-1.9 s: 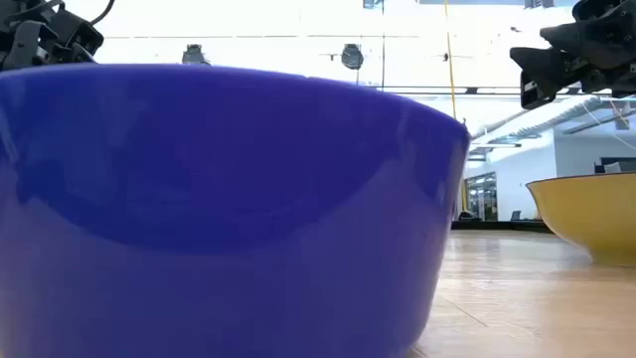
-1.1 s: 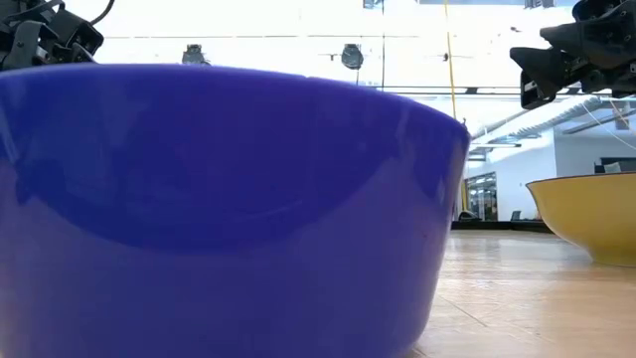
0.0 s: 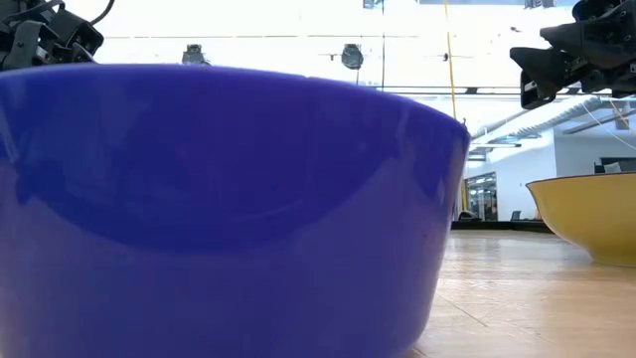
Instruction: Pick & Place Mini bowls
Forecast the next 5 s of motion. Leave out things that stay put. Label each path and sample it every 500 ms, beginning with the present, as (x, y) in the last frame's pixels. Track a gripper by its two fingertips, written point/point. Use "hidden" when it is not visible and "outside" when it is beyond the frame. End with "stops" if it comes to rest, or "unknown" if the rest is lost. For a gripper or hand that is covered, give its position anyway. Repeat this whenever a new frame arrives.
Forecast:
robot's right gripper: (538, 58)/(513, 74) (538, 58)/(514, 73) (538, 58)/(513, 73) (538, 58)/(513, 73) (534, 1)/(511, 30) (524, 8)/(505, 34) outside/(443, 3) (567, 100)/(580, 110) outside (625, 184)/outside outside

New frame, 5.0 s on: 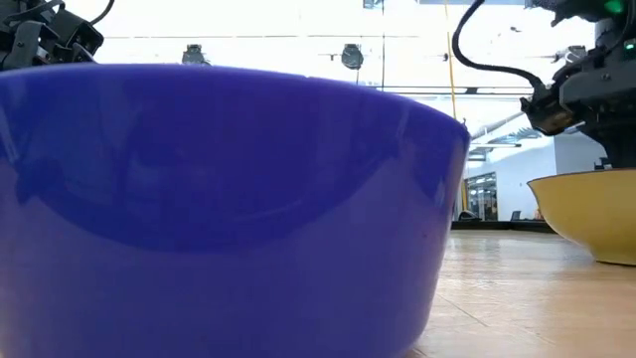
yellow mini bowl: (633, 215) (633, 218) (620, 218) (584, 218) (555, 218) (525, 217) (499, 217) (479, 217) hidden hidden hidden
robot's right gripper: outside outside (622, 206)/(625, 207) (585, 205)/(587, 206) (558, 206)/(560, 206) (533, 207)/(535, 207) (513, 208)/(515, 208) (497, 208)/(499, 208) (487, 207)/(489, 207) (473, 200)/(475, 200) (445, 187)/(446, 187)

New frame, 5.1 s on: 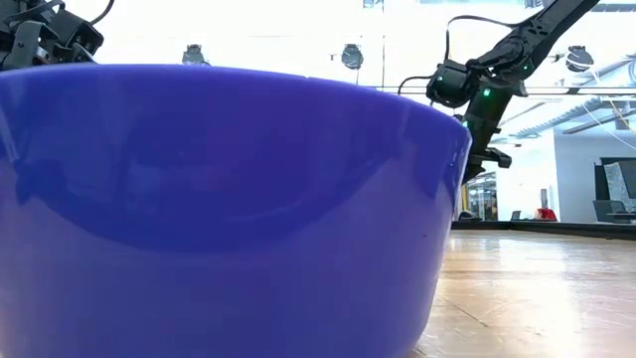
yellow mini bowl: hidden hidden hidden hidden (350, 73) (324, 13) (282, 36) (283, 59) hidden hidden hidden
robot's right gripper: (445, 187)/(446, 187) (432, 176)/(432, 176) (422, 160)/(422, 160) (420, 151)/(420, 151) (377, 89)/(377, 89) (341, 16)/(341, 16) (303, 45)/(303, 45) (303, 80)/(303, 80) (321, 110)/(321, 111) (330, 135)/(331, 135) (332, 143)/(332, 143)

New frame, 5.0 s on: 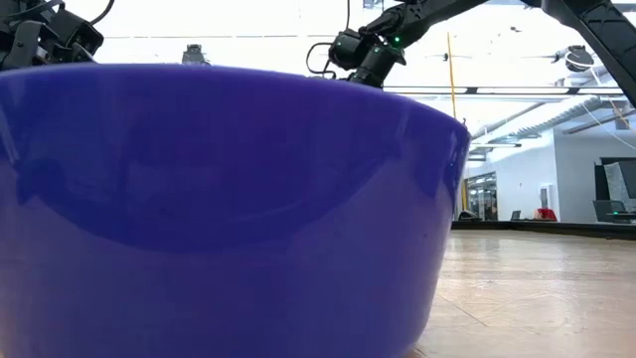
robot's right gripper: (332, 143)/(332, 143) (327, 137)/(334, 141) (330, 104)/(338, 111) (363, 68)/(371, 75) (403, 22)/(411, 29) (445, 23)/(450, 33) (461, 17)/(457, 33) outside/(486, 9) outside (503, 30)/(489, 40) (487, 46)/(478, 54)

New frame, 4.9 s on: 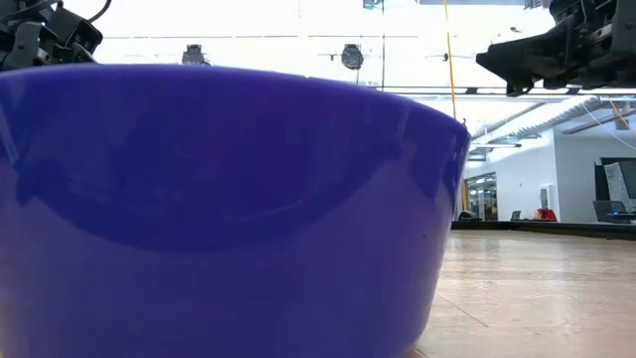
robot's left gripper: (168, 98)/(157, 89) (173, 63)/(164, 40) (59, 115)/(73, 92) outside outside outside (14, 206)/(45, 202) (67, 196)/(95, 196) (17, 189)/(48, 189) outside/(28, 205) outside/(28, 219)
robot's right gripper: (487, 46)/(478, 53) (473, 58)/(470, 62) (473, 51)/(471, 56) (473, 75)/(470, 80) (473, 76)/(470, 81) (473, 78)/(470, 83) stops

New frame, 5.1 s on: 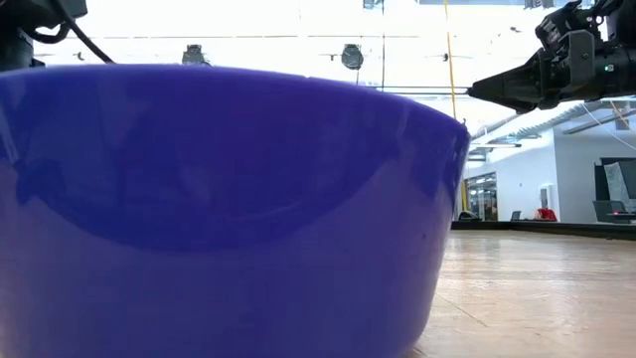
robot's left gripper: outside/(28, 219) (15, 221)/(47, 216) (15, 221)/(47, 216) (12, 221)/(43, 217) (10, 220)/(42, 218) (14, 220)/(46, 218) (20, 220)/(50, 217) (19, 211)/(50, 208) (27, 205)/(58, 199) (27, 205)/(57, 199) (21, 214)/(51, 210)

